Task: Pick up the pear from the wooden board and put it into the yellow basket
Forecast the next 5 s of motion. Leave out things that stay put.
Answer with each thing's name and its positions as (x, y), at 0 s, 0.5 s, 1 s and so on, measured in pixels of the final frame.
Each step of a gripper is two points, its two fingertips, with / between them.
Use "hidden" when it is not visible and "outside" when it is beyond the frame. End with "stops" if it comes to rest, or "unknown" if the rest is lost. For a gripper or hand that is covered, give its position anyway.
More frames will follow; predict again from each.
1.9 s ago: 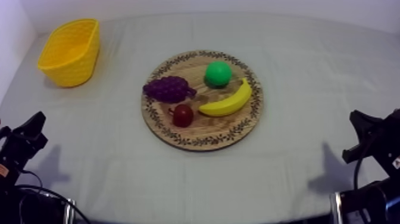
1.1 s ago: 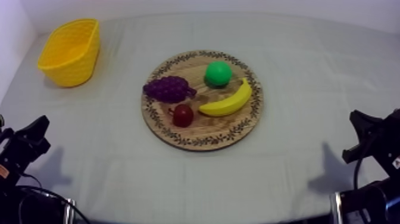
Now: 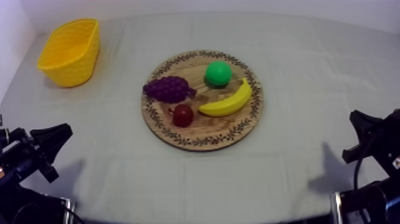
robot's left gripper: (71, 128)/(71, 128) (78, 107)/(78, 107) (106, 81)/(106, 81) (141, 67)/(141, 67) (187, 47)/(187, 47) (211, 29)/(211, 29) (210, 35)/(210, 34) (204, 35)/(220, 33) (191, 43)/(227, 38) (194, 60)/(231, 56) (195, 70)/(230, 65)

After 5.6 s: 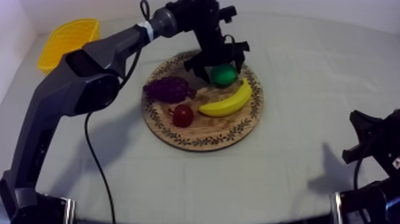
round green pear: (224, 74) (222, 71) (221, 63) (210, 47) (193, 26) (154, 13) (81, 12) (48, 21) (52, 31) (64, 40) (69, 46)
robot's left gripper: (203, 80)/(235, 77) (205, 78)/(230, 76) (205, 73)/(231, 71) (198, 53)/(227, 49) (185, 31)/(218, 24) (139, 26)/(169, 18) (68, 25)/(93, 14) (34, 36)/(55, 23) (45, 44)/(65, 33) (59, 52)/(77, 43) (63, 54)/(83, 44)

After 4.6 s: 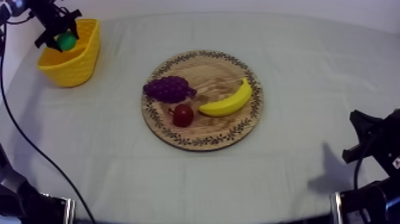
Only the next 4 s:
round green pear: (66, 41) (69, 47) (72, 52) (74, 58) stops
robot's left gripper: (61, 53)/(79, 43) (62, 54)/(84, 43) (59, 59)/(87, 45) (52, 53)/(81, 37) (40, 40)/(71, 23) (37, 30)/(51, 22) (43, 25)/(44, 24) (52, 55)/(52, 55) (53, 119)/(53, 119)

